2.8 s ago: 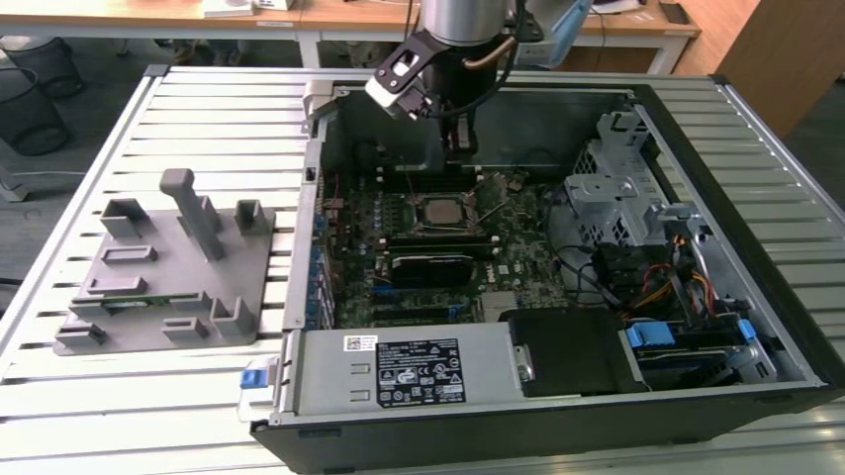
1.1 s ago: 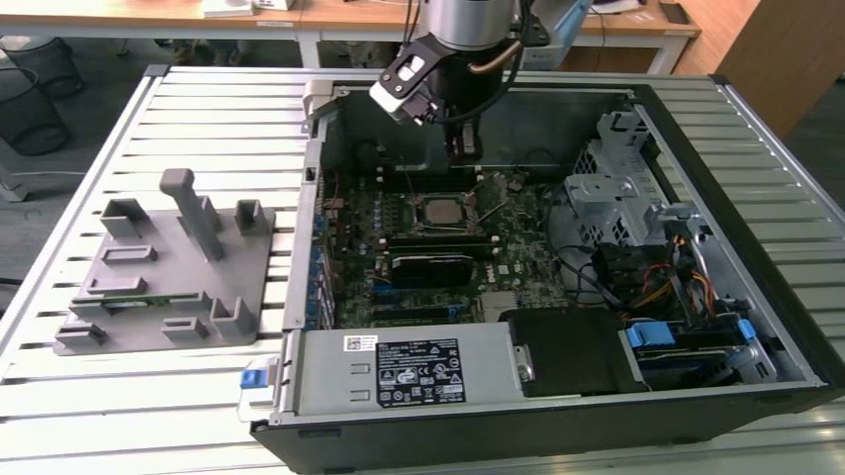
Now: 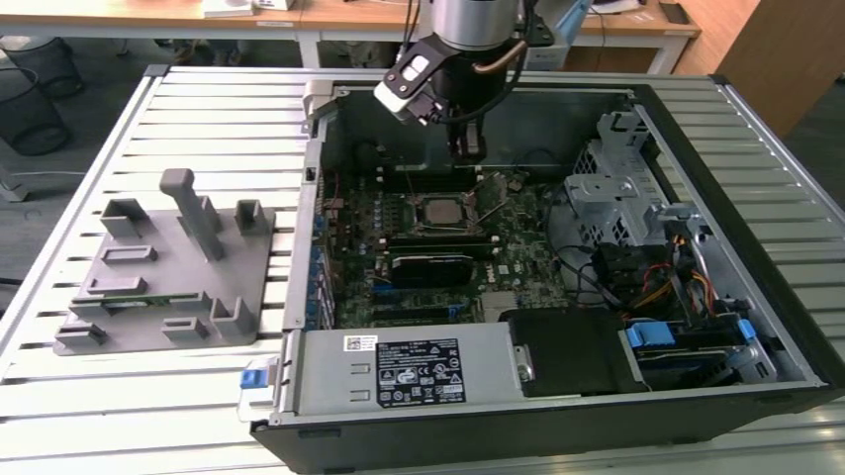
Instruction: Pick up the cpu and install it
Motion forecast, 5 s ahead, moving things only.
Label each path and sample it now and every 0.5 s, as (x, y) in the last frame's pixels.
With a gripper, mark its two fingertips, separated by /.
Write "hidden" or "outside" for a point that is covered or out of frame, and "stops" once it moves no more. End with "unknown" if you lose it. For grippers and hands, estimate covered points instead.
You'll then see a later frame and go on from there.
gripper: (458, 184)/(458, 184) (459, 184)/(459, 184) (460, 184)/(460, 184) (462, 184)/(461, 184) (462, 184)/(462, 184) (463, 184)/(463, 184) (466, 184)/(466, 184) (470, 184)/(470, 184) (475, 184)/(475, 184) (483, 184)/(483, 183) (491, 183)/(491, 183)

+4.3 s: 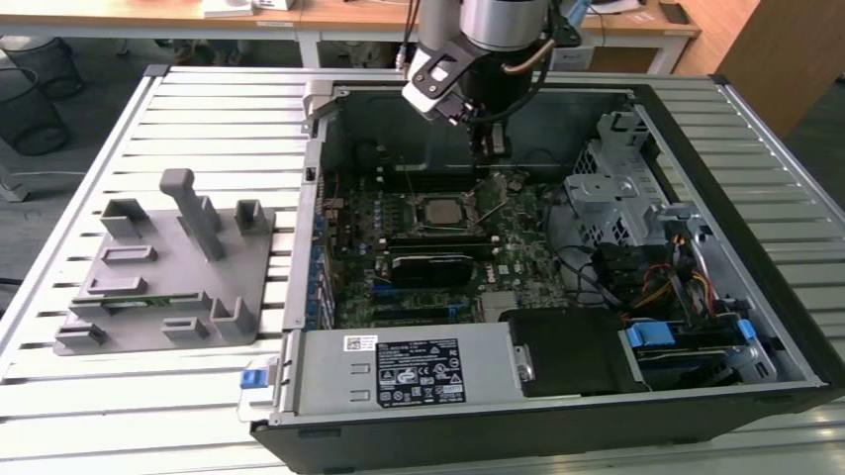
gripper: (479, 184)/(479, 183) (488, 184)/(488, 183) (496, 183)/(496, 183) (503, 183)/(503, 183) (511, 183)/(511, 183) (521, 183)/(521, 183) (522, 182)/(522, 182) (522, 186)/(522, 186) (522, 189)/(521, 189) stops

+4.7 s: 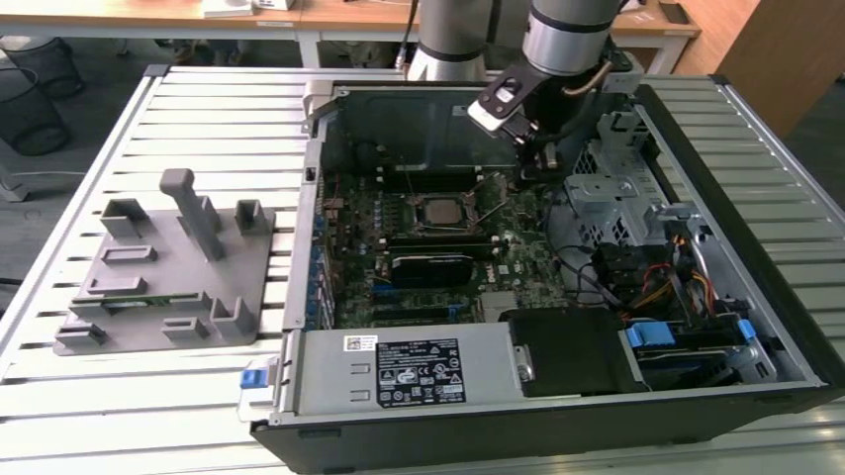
metal CPU socket load plate: (490, 198) (490, 198) (490, 198) (490, 198) (489, 197) (488, 196) (487, 195) (483, 194) (479, 193) (475, 193) (470, 192)
gripper: (521, 194)/(520, 193) (518, 196)/(518, 196) (517, 198)/(517, 198) (515, 198)/(515, 198) (512, 197)/(512, 197) (509, 196)/(509, 196) (506, 194)/(506, 194) (503, 193)/(502, 193) (498, 193)/(498, 192) (492, 193)/(492, 192) (487, 193)/(487, 192)

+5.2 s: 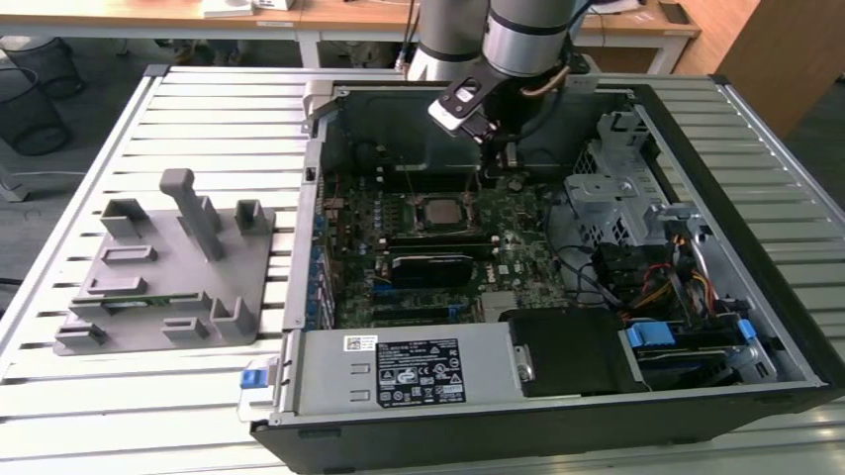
metal CPU socket load plate: (469, 191) (459, 198) (450, 205) (442, 210) stops
gripper: (485, 193)/(485, 192) (481, 193)/(480, 193) (478, 193)/(477, 193) (474, 193)/(474, 193) (469, 194)/(469, 194) (463, 195)/(463, 195) (459, 196)/(459, 196) (452, 198)/(452, 198) (447, 200)/(447, 200) (444, 204)/(444, 203) (442, 207)/(442, 207)

